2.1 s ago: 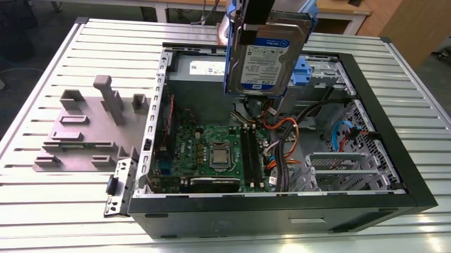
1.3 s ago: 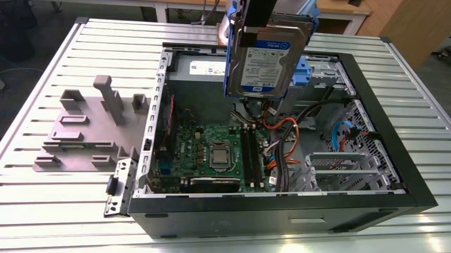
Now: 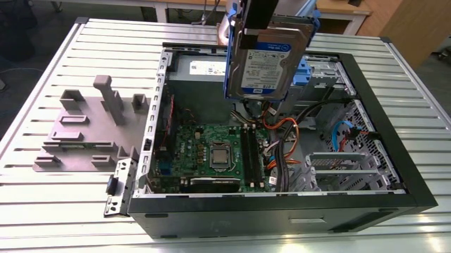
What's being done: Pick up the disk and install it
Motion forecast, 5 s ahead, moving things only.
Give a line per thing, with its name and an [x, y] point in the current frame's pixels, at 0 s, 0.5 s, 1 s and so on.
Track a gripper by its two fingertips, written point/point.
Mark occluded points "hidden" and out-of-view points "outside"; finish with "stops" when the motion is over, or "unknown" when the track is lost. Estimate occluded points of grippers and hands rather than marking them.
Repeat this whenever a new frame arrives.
hard disk in blue caddy: [266, 58] [267, 60] [268, 63] [268, 66] [270, 69] [272, 73] [273, 76] [276, 77] [279, 80] [280, 84] [281, 91]
gripper: [246, 36]/[247, 47] [246, 37]/[247, 49] [246, 40]/[247, 52] [247, 44]/[248, 56] [247, 48]/[249, 60] [248, 51]/[250, 64] [252, 54]/[253, 66] [256, 55]/[258, 68] [257, 56]/[259, 69] [258, 61]/[260, 75] [259, 68]/[261, 82]

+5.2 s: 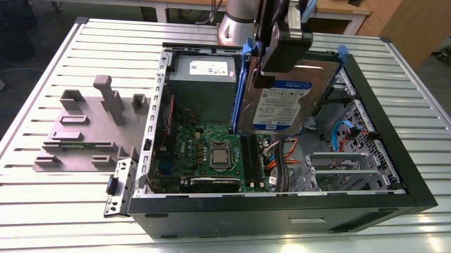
hard disk in blue caddy: [282, 94] [284, 96] [286, 98] [289, 98] [291, 101] [293, 104] [298, 106] [304, 108] [307, 112] [313, 115] [317, 115]
gripper: [260, 70]/[262, 85] [261, 73]/[263, 88] [264, 74]/[266, 89] [267, 75]/[270, 89] [268, 76]/[270, 91] [269, 80]/[272, 95] [275, 83]/[278, 98] [281, 84]/[285, 100] [285, 88]/[289, 104] [290, 92]/[294, 108] [295, 93]/[299, 109]

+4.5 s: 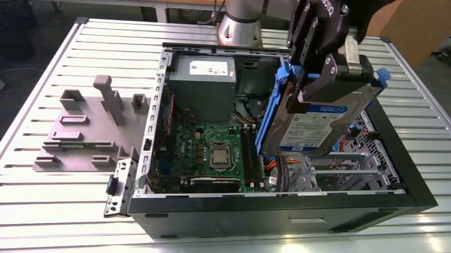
hard disk in blue caddy: [313, 115] [317, 115] [322, 116] [326, 116] [327, 116] [329, 117] [333, 117] [339, 118] [345, 118] [348, 119] [351, 119]
gripper: [290, 92]/[294, 108] [295, 93]/[299, 109] [300, 94]/[305, 110] [303, 94]/[308, 111] [303, 94]/[308, 111] [305, 94]/[310, 111] [312, 95]/[317, 112] [319, 96]/[325, 112] [324, 96]/[331, 113] [328, 97]/[334, 113] [330, 97]/[337, 114]

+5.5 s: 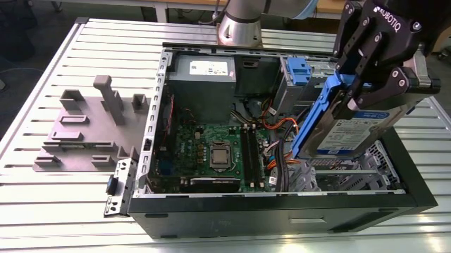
hard disk in blue caddy: [354, 119] [358, 120] [361, 120] [364, 121] [367, 121] [370, 122] [373, 122] [375, 124] [376, 125] stops
gripper: [334, 98]/[341, 115] [336, 99]/[343, 115] [339, 100]/[346, 116] [344, 100]/[351, 116] [348, 100]/[356, 117] [352, 101]/[360, 117] [354, 102]/[362, 118] [356, 103]/[364, 120] [359, 104]/[367, 121] stops

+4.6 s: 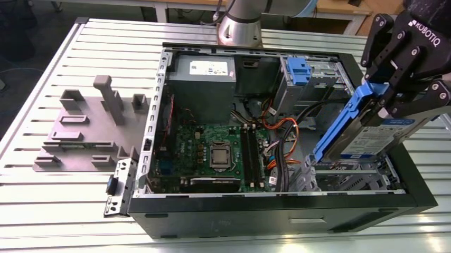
hard disk in blue caddy: [378, 126] [378, 128] [377, 129] [376, 130] [375, 131] [374, 132] [373, 133] [372, 134] [371, 135] stops
gripper: [360, 105]/[369, 121] [360, 106]/[369, 123] [360, 109]/[369, 125] [360, 110]/[368, 126] [359, 111]/[368, 127] [358, 112]/[367, 128] [358, 113]/[366, 129] [357, 114]/[365, 130] [356, 115]/[364, 131] [355, 116]/[363, 133] [354, 118]/[361, 134]

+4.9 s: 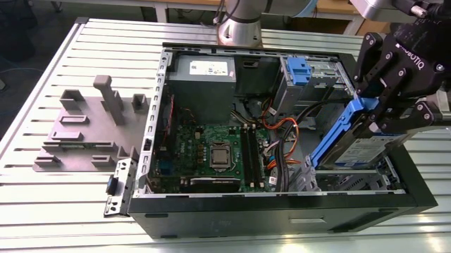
hard disk in blue caddy: [369, 137] [367, 139] [366, 140] [364, 141] [363, 142] [362, 143] [361, 144] [360, 145] [359, 146] [358, 148] [356, 149]
gripper: [354, 117]/[362, 134] [353, 119]/[360, 135] [351, 121]/[359, 137] [350, 122]/[358, 138] [349, 123]/[357, 139] [349, 124]/[357, 140] [348, 124]/[356, 140] [347, 126]/[354, 142] [345, 129]/[352, 144] [343, 131]/[350, 146] [342, 132]/[349, 148]

